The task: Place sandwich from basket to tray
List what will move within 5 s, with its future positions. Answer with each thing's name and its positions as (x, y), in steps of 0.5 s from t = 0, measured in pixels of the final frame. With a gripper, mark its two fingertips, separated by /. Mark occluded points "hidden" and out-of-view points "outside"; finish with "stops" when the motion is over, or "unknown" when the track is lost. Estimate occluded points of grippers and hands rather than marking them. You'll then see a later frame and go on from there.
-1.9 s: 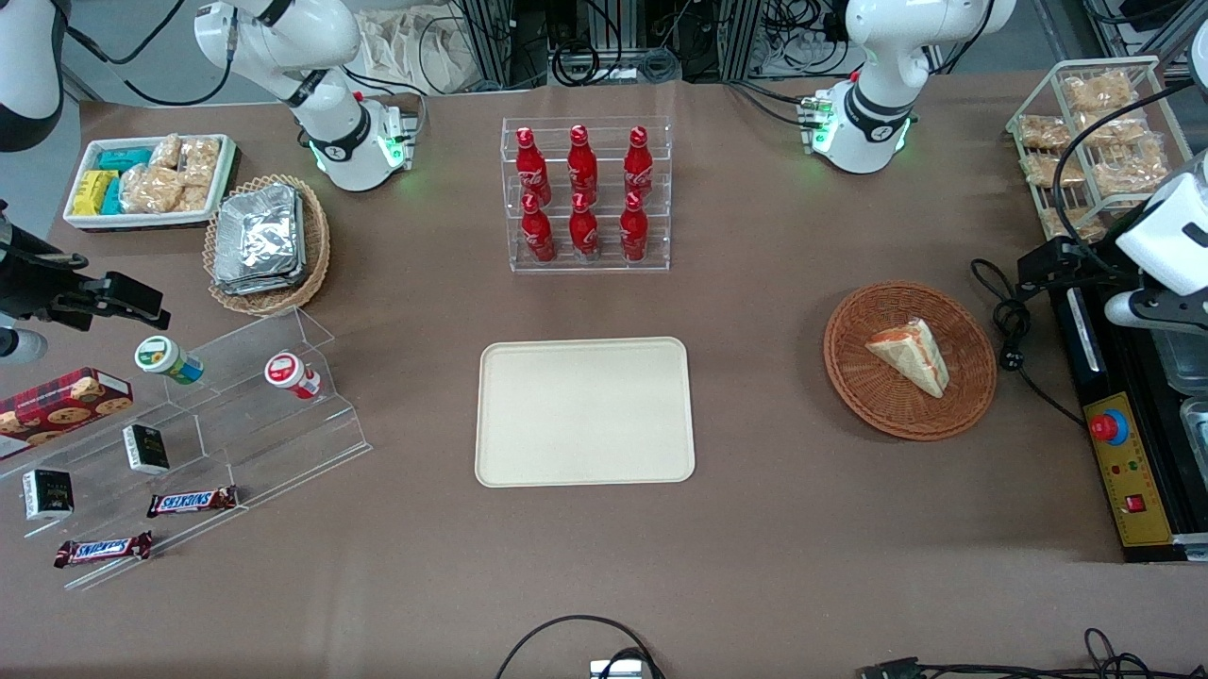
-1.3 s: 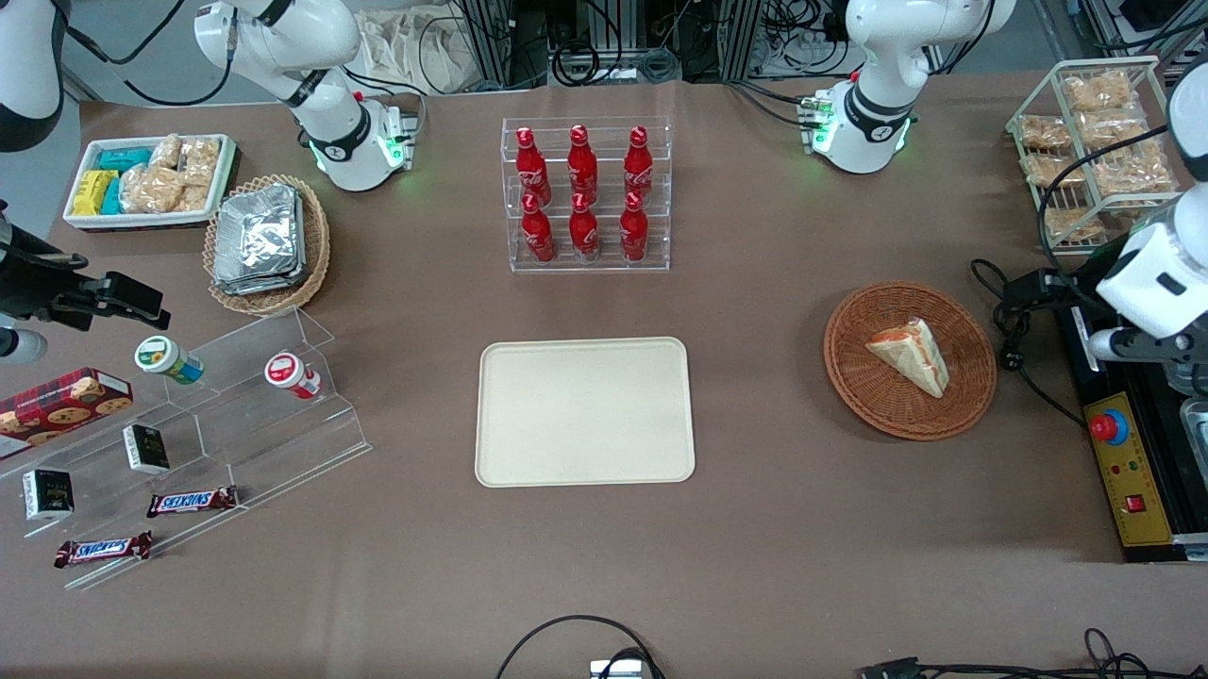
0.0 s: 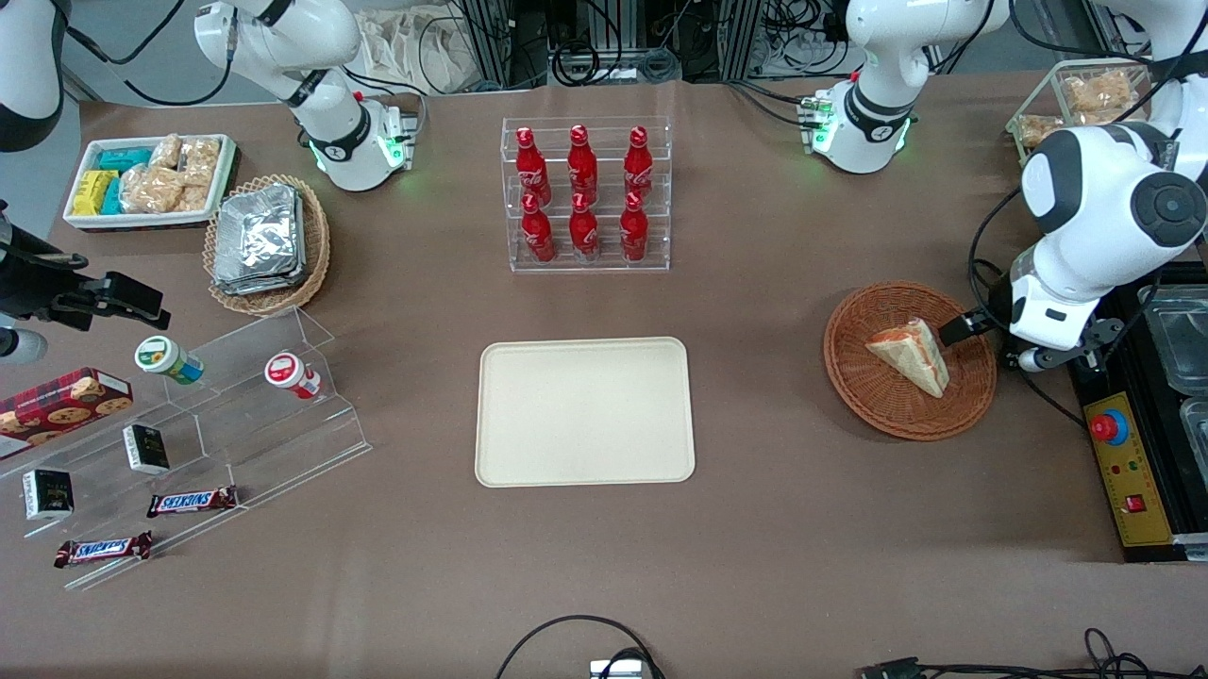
triangular sandwich: (912, 355) (912, 355) (912, 355) (912, 355) (909, 358) (910, 361) (916, 361) (922, 362) (890, 367) (829, 374) (770, 382)
gripper: (945, 341)/(994, 319) (931, 350)/(974, 325) (916, 359)/(953, 331) (898, 365)/(932, 337) (889, 366)/(919, 342) (893, 360)/(905, 351) (903, 351)/(917, 347) (924, 341)/(942, 343) (889, 335)/(907, 340) (824, 337)/(842, 341) (760, 353)/(779, 355)

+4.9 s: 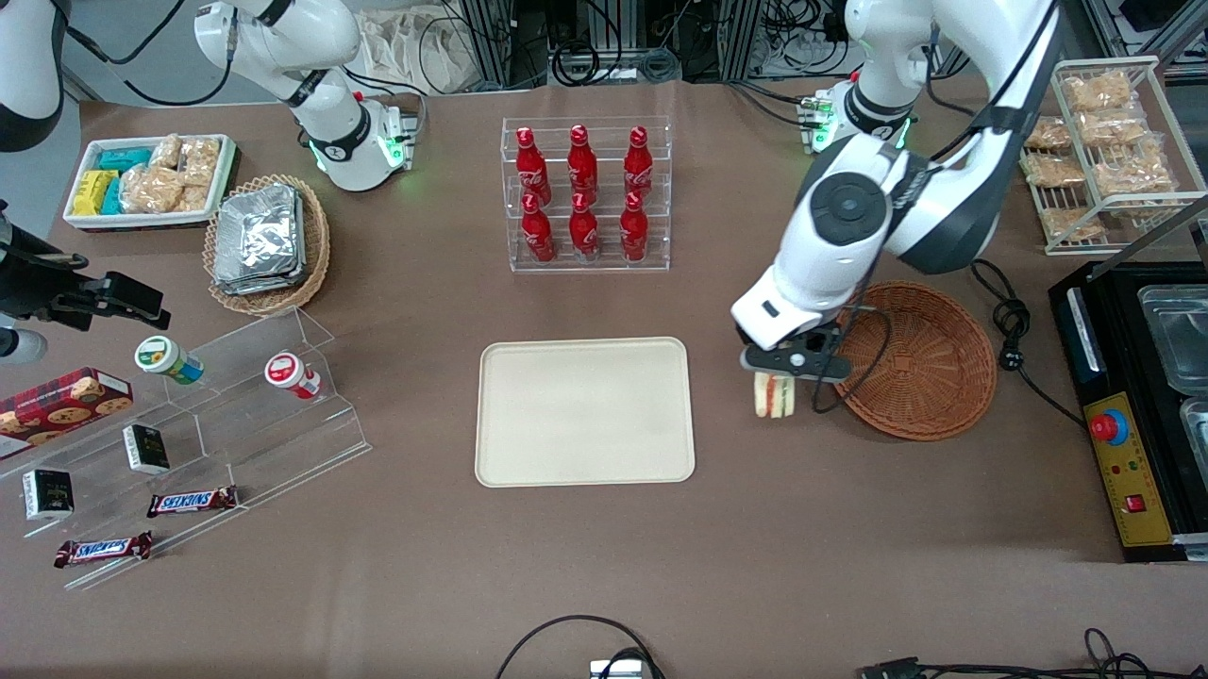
triangular sandwich: (774, 381) (734, 392) (688, 391) (668, 390) (654, 390) stops
gripper: (767, 352)/(786, 354) (719, 368)/(737, 369) (678, 368)/(695, 369) (651, 375)/(667, 376) (642, 380)/(657, 382) (640, 379)/(656, 380) (634, 378)/(662, 380) (623, 381)/(672, 384) (623, 402)/(674, 400) (642, 416)/(696, 403) (703, 432)/(761, 407)

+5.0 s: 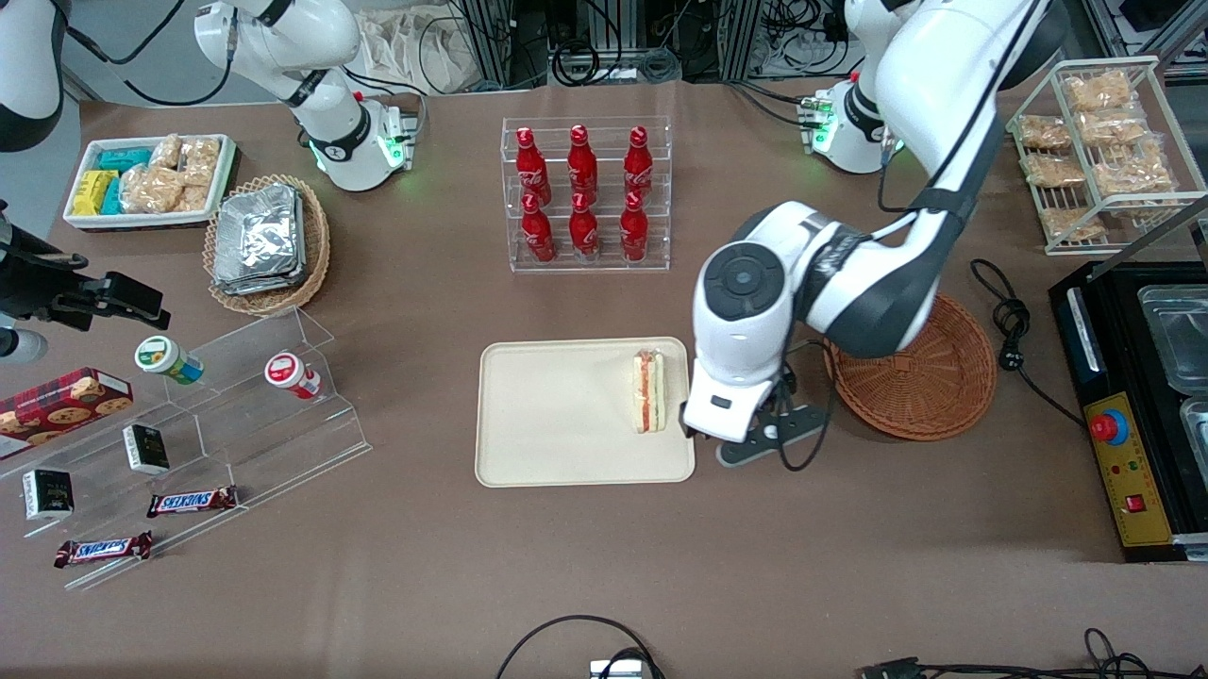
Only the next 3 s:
gripper: (706, 433)/(765, 408) (773, 434)/(835, 406) (828, 408)/(898, 390) (928, 364)/(1003, 355) (979, 317)/(1059, 312) (1026, 294)/(1111, 292) (1026, 288)/(1110, 289)

